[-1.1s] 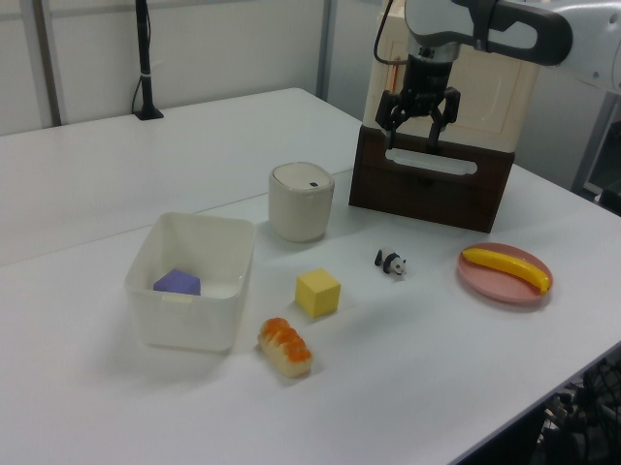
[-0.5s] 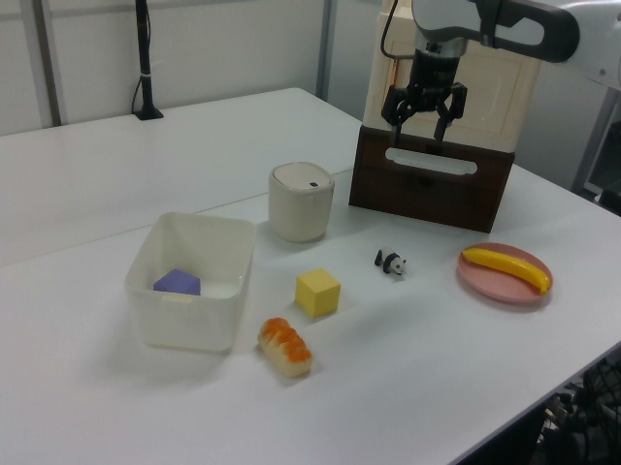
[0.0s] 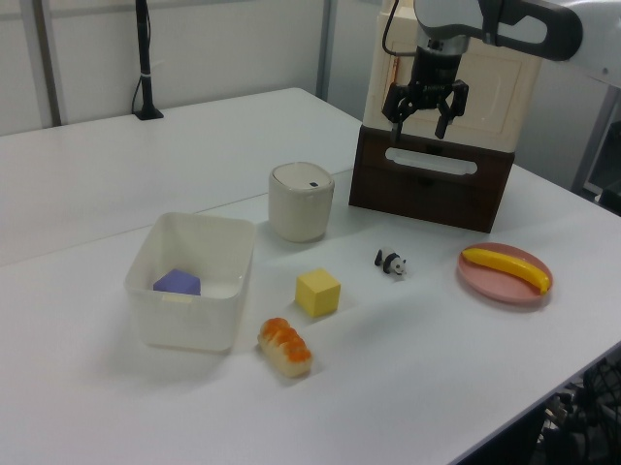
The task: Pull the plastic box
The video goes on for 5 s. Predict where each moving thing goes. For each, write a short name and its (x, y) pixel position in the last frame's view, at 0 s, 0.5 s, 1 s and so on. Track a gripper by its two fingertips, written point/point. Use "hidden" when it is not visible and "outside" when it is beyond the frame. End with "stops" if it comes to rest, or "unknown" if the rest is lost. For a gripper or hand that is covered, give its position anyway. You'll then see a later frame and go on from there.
gripper: (438, 137)/(397, 140) (438, 137)/(397, 140) (439, 141)/(398, 144) (439, 143)/(397, 147) (440, 145)/(399, 149) (421, 152)/(381, 157) (348, 162)/(310, 169) (297, 178)/(260, 187) (272, 185)/(244, 203) (239, 208)/(217, 232) (220, 227)/(198, 252)

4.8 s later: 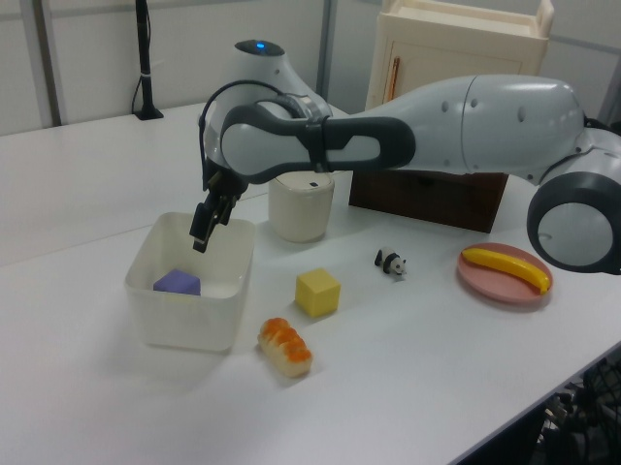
white plastic box: (191, 281) (191, 281) (191, 281) (191, 281) (192, 281) (206, 282) (226, 281) (239, 277) stops
purple block: (178, 289) (178, 289) (178, 289) (178, 289) (178, 289) (189, 290) (207, 289) (220, 286) stops
orange-topped bread roll: (285, 347) (285, 347) (285, 347) (285, 347) (285, 347) (287, 347) (293, 350) (298, 351) stops
gripper: (223, 223)/(201, 248) (217, 229)/(197, 257) (219, 244)/(204, 274) (225, 256)/(215, 287) (233, 254)/(226, 286) (255, 248)/(253, 279) (267, 241)/(268, 271) (282, 231)/(284, 260) (283, 230)/(285, 258) (283, 197)/(279, 224) (346, 162)/(328, 182)

